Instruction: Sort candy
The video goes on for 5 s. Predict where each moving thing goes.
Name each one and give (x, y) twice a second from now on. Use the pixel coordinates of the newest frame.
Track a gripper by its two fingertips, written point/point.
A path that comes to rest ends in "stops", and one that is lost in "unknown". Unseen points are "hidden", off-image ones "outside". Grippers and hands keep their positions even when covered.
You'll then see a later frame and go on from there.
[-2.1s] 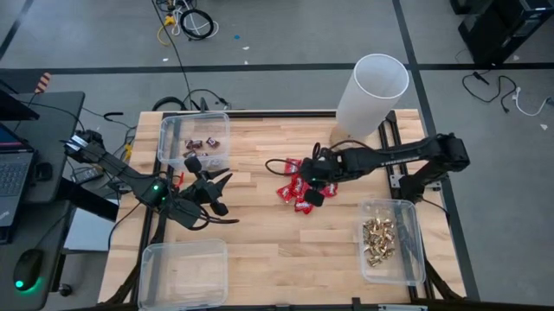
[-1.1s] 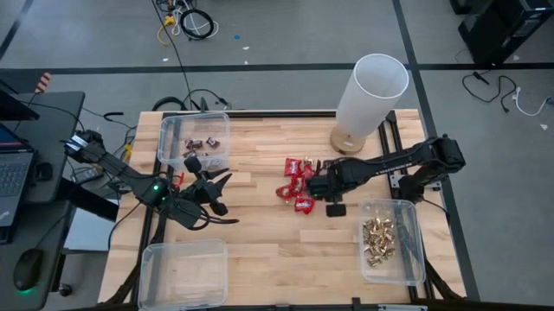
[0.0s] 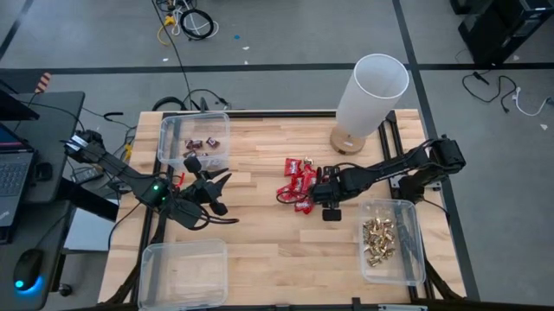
robot's right gripper: (324, 200)/(324, 191) (312, 176)/(314, 170) (306, 166)/(307, 161) (305, 167)/(307, 162) (307, 166)/(308, 160) (304, 163)/(306, 158) (303, 160)/(306, 155) (302, 160)/(306, 157) (302, 162)/(307, 159) stops

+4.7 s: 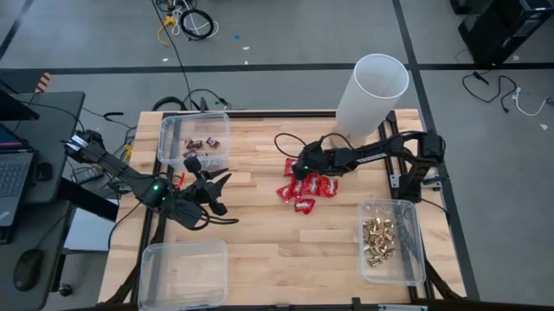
robot's left gripper: (228, 169)/(230, 173) (228, 169)/(230, 173) (228, 169)/(230, 173) (228, 169)/(230, 173) (228, 169)/(230, 173) (228, 168)/(231, 173) (229, 168)/(232, 173) (230, 168)/(233, 173) (230, 168)/(233, 173) (230, 169)/(233, 174) (235, 178)/(238, 183)
robot's right gripper: (305, 163)/(310, 160) (306, 163)/(307, 162) (306, 162)/(306, 162) (303, 159)/(303, 159) (316, 183)/(316, 183) (363, 221)/(363, 221) (395, 211)/(395, 211) (392, 206)/(392, 206) (391, 208)/(392, 205) (382, 211)/(383, 209) (344, 196)/(345, 194)

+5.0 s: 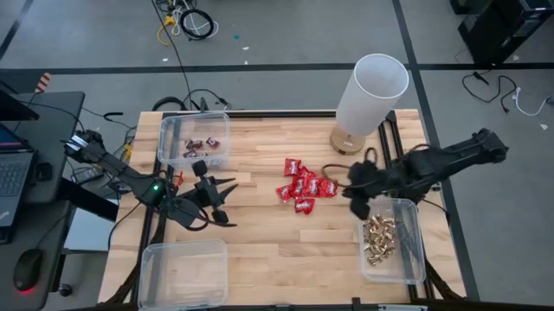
red candy packet: (298, 186) (298, 186) (298, 186) hidden hidden hidden (295, 188) (289, 185) (272, 177) (257, 178) (256, 176)
robot's left gripper: (235, 178)/(238, 183) (237, 183)/(239, 188) (237, 183)/(239, 188) (237, 182)/(239, 188) (236, 182)/(238, 188) (236, 182)/(238, 188) (236, 182)/(238, 188) (236, 183)/(238, 188) (243, 185)/(245, 190) (241, 181)/(245, 188) (244, 174)/(250, 184)
robot's right gripper: (344, 196)/(345, 194) (313, 188)/(313, 185) (296, 176)/(296, 172) (293, 181)/(293, 172) (294, 182)/(293, 172) (295, 185)/(295, 176) (295, 186)/(295, 184) (295, 184)/(295, 184) (276, 173)/(276, 173) (263, 175)/(263, 175) (261, 173)/(261, 173)

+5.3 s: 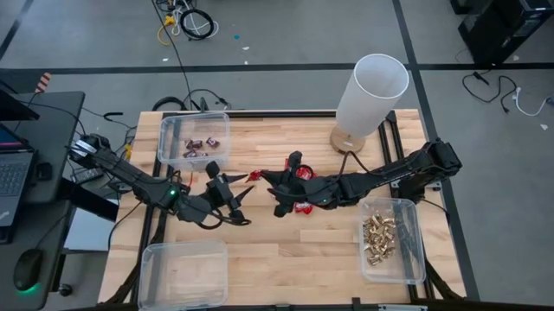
red candy packet: (255, 175) (254, 176) (252, 177) (248, 175) (243, 195) (222, 222) (202, 250) (194, 263) (188, 267) (183, 268) (177, 269)
robot's left gripper: (248, 175)/(253, 185) (250, 180)/(251, 181) (247, 177)/(247, 177) (239, 174)/(239, 174) (234, 193)/(234, 193) (209, 224)/(209, 224) (188, 250)/(188, 250) (181, 268)/(181, 268) (181, 269)/(181, 270) (183, 268)/(183, 270) (202, 276)/(201, 278)
robot's right gripper: (261, 173)/(261, 173) (261, 174)/(261, 174) (261, 175)/(261, 175) (260, 173)/(260, 173) (276, 161)/(276, 161) (292, 153)/(292, 153) stops

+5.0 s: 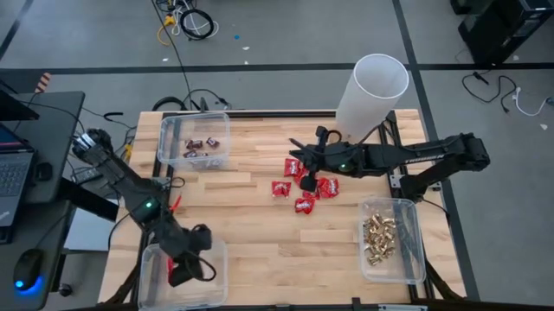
red candy packet: (281, 188) (281, 188) (281, 188) (281, 188) (280, 189) (272, 194) (262, 199) (259, 198) (257, 199) (254, 206) (251, 212)
robot's left gripper: (202, 276)/(201, 278) (233, 246)/(232, 248) (244, 189)/(244, 191) (242, 172)/(243, 175) (244, 178)/(245, 180) (249, 191)/(249, 194) (252, 196)/(252, 202) (252, 195)/(252, 203) (251, 199)/(251, 199) (245, 192)/(245, 192) (246, 202)/(246, 202)
robot's right gripper: (290, 154)/(290, 154) (282, 170)/(282, 170) (284, 196)/(285, 189) (285, 196)/(287, 189) (286, 191)/(286, 191) (278, 197)/(278, 197) (268, 202)/(268, 202) (263, 200)/(263, 200) (263, 200)/(263, 200) (267, 201)/(267, 201) (276, 192)/(276, 192)

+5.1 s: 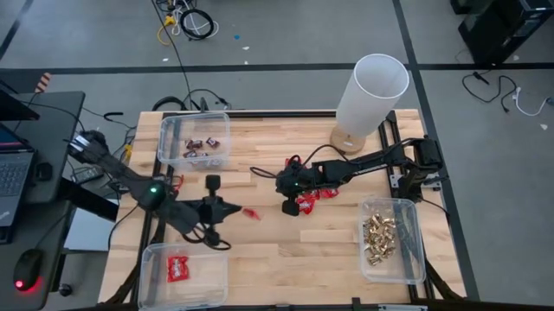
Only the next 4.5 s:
red candy packet: (250, 213) (222, 239) (203, 262) (202, 273) (203, 273) (203, 273) (203, 272) (215, 273) stops
robot's left gripper: (242, 207)/(242, 207) (209, 235)/(209, 235) (200, 262)/(200, 262) (197, 272)/(197, 272) (200, 270)/(200, 271) (200, 270)/(200, 271) (200, 270)/(200, 270) (197, 269)/(197, 273) stops

